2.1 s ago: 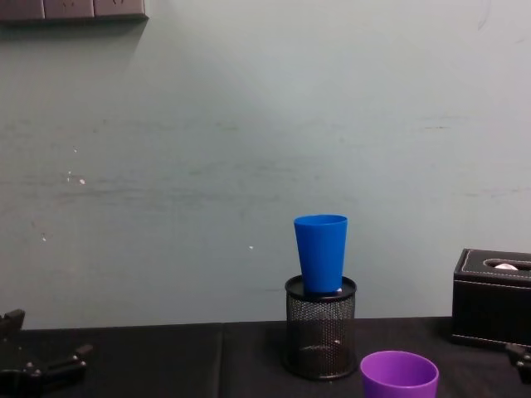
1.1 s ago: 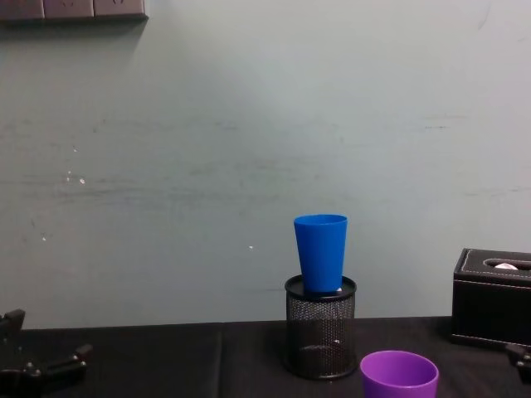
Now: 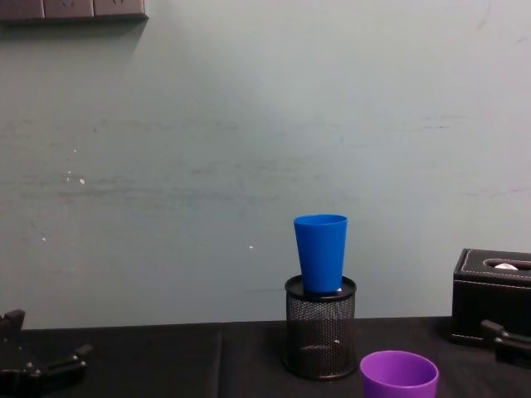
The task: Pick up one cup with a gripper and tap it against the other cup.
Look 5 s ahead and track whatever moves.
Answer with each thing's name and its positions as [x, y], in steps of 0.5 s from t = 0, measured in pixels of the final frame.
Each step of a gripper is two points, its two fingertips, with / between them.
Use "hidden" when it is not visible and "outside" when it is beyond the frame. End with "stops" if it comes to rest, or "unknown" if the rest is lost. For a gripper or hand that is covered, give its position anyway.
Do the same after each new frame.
robot's right gripper: [487, 333]/outside [441, 323]/[499, 295] [407, 342]/[463, 313] [383, 366]/[438, 334] [380, 383]/[434, 350] outside/[425, 366] outside/[414, 368] outside/[413, 368] outside/[408, 371] stops

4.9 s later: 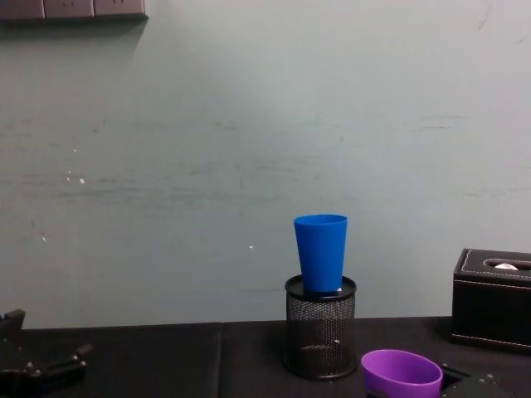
purple plastic cup: [400, 396] [402, 382] [404, 366] [405, 341] [411, 310] [416, 296] stops
robot's right gripper: outside/[406, 372] [372, 391]/[407, 363] [374, 359]/[409, 331] [373, 334]/[409, 308] [382, 297]/[420, 271] [385, 285]/[423, 261] stops

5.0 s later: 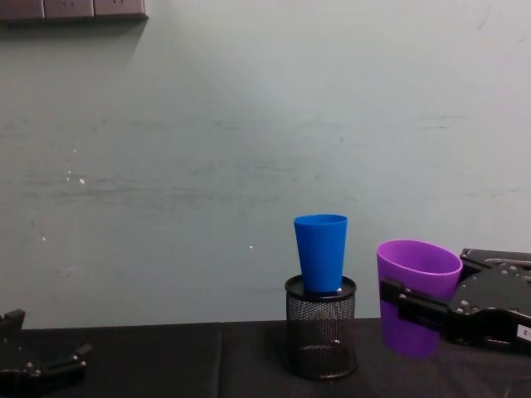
purple plastic cup: [416, 298] [416, 298] [410, 284] [392, 269] [375, 254] [358, 240] [353, 237] [349, 235] [346, 231] [345, 227] [345, 227]
robot's right gripper: [384, 287]/[422, 263] [384, 287]/[422, 263] [379, 272]/[417, 253] [358, 256]/[396, 237] [338, 235]/[375, 219] [333, 228]/[368, 214] [327, 225]/[362, 212] [324, 222]/[358, 208] [322, 221]/[356, 207] [321, 217]/[355, 202] [321, 213]/[354, 199]

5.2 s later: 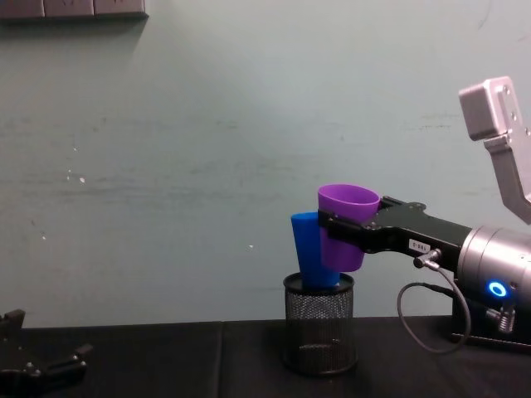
purple plastic cup: [345, 227] [350, 232] [359, 236] [370, 240] [383, 245] [399, 254] [411, 274] [422, 298] [427, 325] [414, 355] [403, 374]
robot's right gripper: [322, 216]/[356, 202] [325, 221]/[360, 207] [332, 225]/[367, 210] [345, 228]/[380, 213] [357, 232]/[393, 216] [372, 240]/[408, 224] [390, 253]/[425, 238] [400, 276]/[434, 258] [402, 315]/[434, 293] [385, 343]/[417, 320] [370, 364]/[402, 340]

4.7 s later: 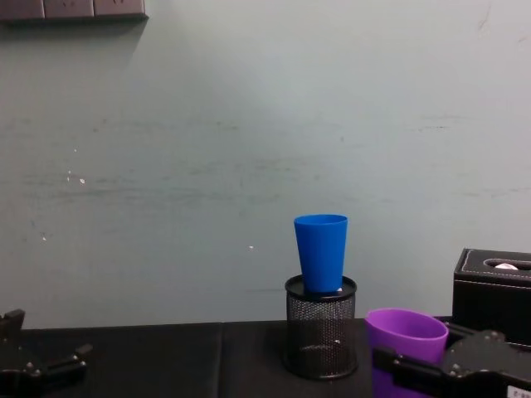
purple plastic cup: [405, 366] [402, 380] [400, 390] [400, 393] stops
robot's right gripper: [376, 354]/[409, 330] [370, 373]/[402, 348] [371, 386]/[403, 360] [371, 392]/[402, 366] [371, 396]/[403, 371] stops

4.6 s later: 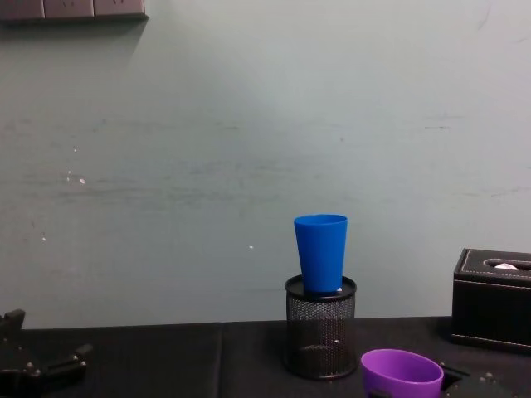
robot's right gripper: outside/[404, 372] outside/[404, 372] outside/[406, 370] outside/[411, 368] outside/[411, 362] [369, 383]/[412, 346] [373, 358]/[415, 322] [389, 333]/[433, 305] [409, 316]/[456, 300] [430, 311]/[483, 301] [444, 323]/[503, 313]

